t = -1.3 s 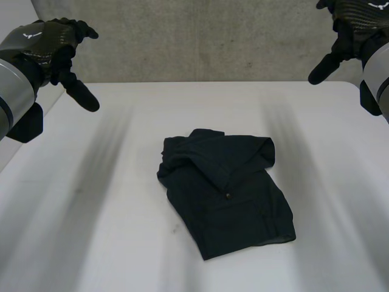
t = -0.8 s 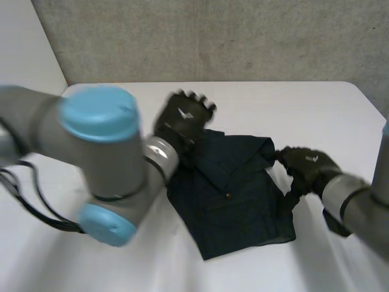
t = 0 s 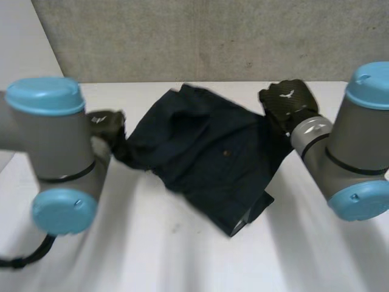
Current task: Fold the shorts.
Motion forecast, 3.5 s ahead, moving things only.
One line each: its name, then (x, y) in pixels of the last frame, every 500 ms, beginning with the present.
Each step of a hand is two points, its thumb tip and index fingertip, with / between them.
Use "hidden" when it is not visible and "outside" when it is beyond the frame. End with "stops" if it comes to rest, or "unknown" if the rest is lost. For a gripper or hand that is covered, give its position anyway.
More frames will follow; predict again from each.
dark shorts: (210, 152) (206, 167) (201, 182) (203, 98) (199, 122) (196, 151) (197, 163) (196, 156)
left robot hand: (135, 162)/(126, 149) (154, 163)/(151, 133) (173, 164)/(176, 118) (146, 57)/(146, 33) (142, 128)/(146, 107) (131, 187)/(137, 146) (124, 207)/(127, 176) (129, 166)/(131, 146)
right robot hand: (270, 134)/(263, 119) (262, 160)/(255, 129) (253, 185)/(247, 140) (267, 45)/(263, 29) (257, 121)/(249, 105) (259, 161)/(251, 141) (262, 178)/(250, 150) (246, 205)/(236, 164)

